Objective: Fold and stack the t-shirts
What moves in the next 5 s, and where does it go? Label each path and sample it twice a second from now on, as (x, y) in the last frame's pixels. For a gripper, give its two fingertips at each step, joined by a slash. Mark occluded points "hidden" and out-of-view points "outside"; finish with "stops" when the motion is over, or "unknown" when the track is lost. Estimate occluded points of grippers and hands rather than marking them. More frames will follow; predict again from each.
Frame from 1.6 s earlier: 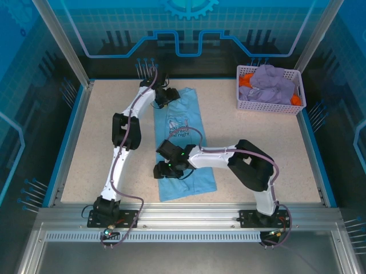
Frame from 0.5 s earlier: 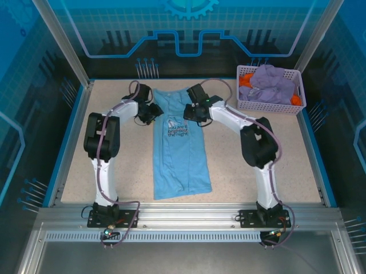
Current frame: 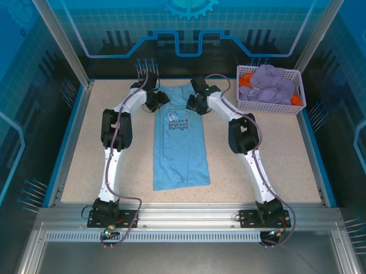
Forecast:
light blue t-shirt: (180, 138) (180, 137) (180, 137) (180, 136) (180, 136) (180, 136) (181, 143) (181, 135) (182, 126) (182, 124) (181, 122)
robot's left gripper: (159, 109)/(166, 104) (151, 104)/(165, 94) (150, 176)/(159, 171) (152, 188)/(159, 184) (154, 187)/(158, 185) (158, 183)/(159, 183) (156, 191)/(156, 191) (156, 171)/(157, 171) (161, 137)/(161, 137) (156, 126)/(157, 125) (149, 125)/(157, 120)
robot's right gripper: (189, 109)/(194, 111) (189, 104)/(200, 109) (212, 168)/(223, 171) (204, 180)/(213, 181) (207, 181)/(212, 181) (209, 180)/(209, 180) (210, 192)/(210, 192) (211, 168)/(211, 168) (204, 134)/(204, 134) (204, 125)/(204, 125) (203, 122)/(210, 128)

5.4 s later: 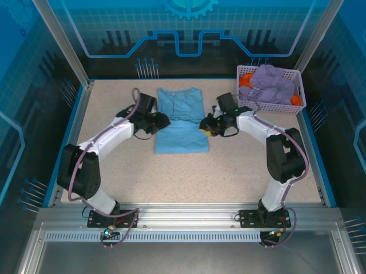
light blue t-shirt: (181, 122) (181, 124) (180, 131) (179, 139) (177, 139) (177, 140) (178, 141) stops
robot's left gripper: (162, 127)/(168, 124) (171, 148)/(176, 145) (163, 169)/(168, 166) (165, 143)/(168, 141) (156, 144)/(162, 140) (170, 147)/(175, 145) (167, 175)/(172, 172) (142, 176)/(150, 170) (152, 180)/(159, 175) stops
robot's right gripper: (200, 129)/(203, 132) (195, 149)/(198, 150) (196, 169)/(200, 171) (193, 142)/(197, 144) (199, 141)/(202, 144) (187, 159)/(190, 161) (192, 172)/(194, 173) (193, 170)/(201, 174) (206, 170)/(214, 173) (205, 173)/(213, 175) (207, 174)/(209, 174)

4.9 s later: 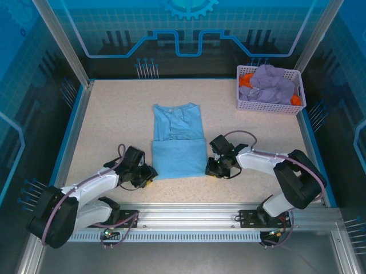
light blue t-shirt: (178, 142) (178, 142) (182, 146) (185, 151) (186, 144) (186, 135) (188, 133) (188, 134) (186, 146) (185, 157) (187, 155)
robot's left gripper: (151, 180)/(156, 177) (154, 177)/(155, 176) (154, 184)/(154, 184) (154, 184)/(154, 184) (160, 149)/(160, 149) (163, 120)/(165, 118) (151, 115)/(159, 104) (186, 131)/(189, 129) (174, 162)/(178, 159) (178, 138)/(182, 136) (167, 137)/(170, 135)
robot's right gripper: (208, 174)/(210, 174) (209, 173)/(209, 173) (212, 186)/(212, 186) (216, 184)/(216, 184) (217, 153)/(217, 153) (211, 117)/(211, 117) (216, 111)/(225, 116) (201, 134)/(204, 135) (200, 163)/(204, 165) (202, 140)/(205, 141) (205, 139)/(207, 140)

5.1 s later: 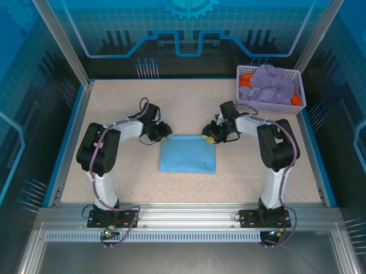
light blue t-shirt: (188, 154) (188, 154) (186, 154) (186, 154) (185, 153) (186, 153) (178, 148) (164, 139) (150, 130) (142, 126) (142, 126)
robot's left gripper: (165, 137)/(170, 134) (173, 141)/(180, 138) (173, 167)/(182, 164) (180, 168)/(180, 168) (170, 173)/(172, 173) (146, 161)/(153, 158) (179, 149)/(198, 149) (167, 150)/(185, 150) (137, 126)/(155, 127) (128, 117)/(144, 111) (143, 134)/(145, 132)
robot's right gripper: (203, 136)/(207, 140) (201, 152)/(204, 153) (200, 169)/(202, 170) (200, 169)/(202, 170) (200, 173)/(200, 173) (200, 166)/(207, 169) (220, 141)/(230, 146) (222, 146)/(231, 153) stops

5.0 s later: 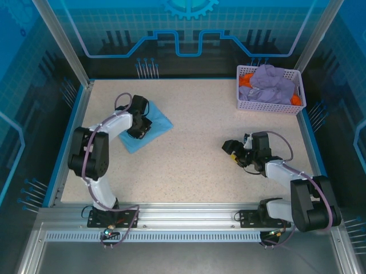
light blue t-shirt: (142, 126) (134, 118) (128, 112) (124, 111) (122, 108) (121, 106) (120, 104) stops
robot's left gripper: (143, 134)/(146, 132) (137, 125)/(140, 122) (122, 116)/(127, 112) (120, 115)/(123, 112) (118, 132)/(118, 132) (113, 125)/(113, 125) (107, 118)/(107, 118) (107, 119)/(112, 111) (99, 113)/(114, 100) (99, 128)/(117, 119) (104, 130)/(123, 123)
robot's right gripper: (222, 147)/(230, 155) (222, 147)/(230, 156) (222, 148)/(230, 156) (222, 148)/(230, 156) (222, 148)/(230, 156) (222, 148)/(230, 157) (222, 148)/(230, 157) (223, 143)/(232, 151) (230, 122)/(251, 122) (246, 126)/(267, 128) (240, 128)/(260, 127)

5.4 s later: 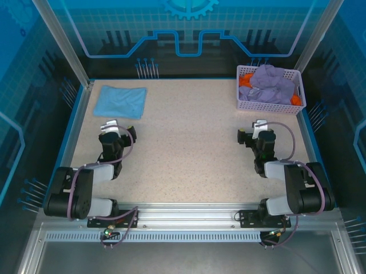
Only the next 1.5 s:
robot's left gripper: (109, 132)/(129, 127) (116, 130)/(135, 128) stops

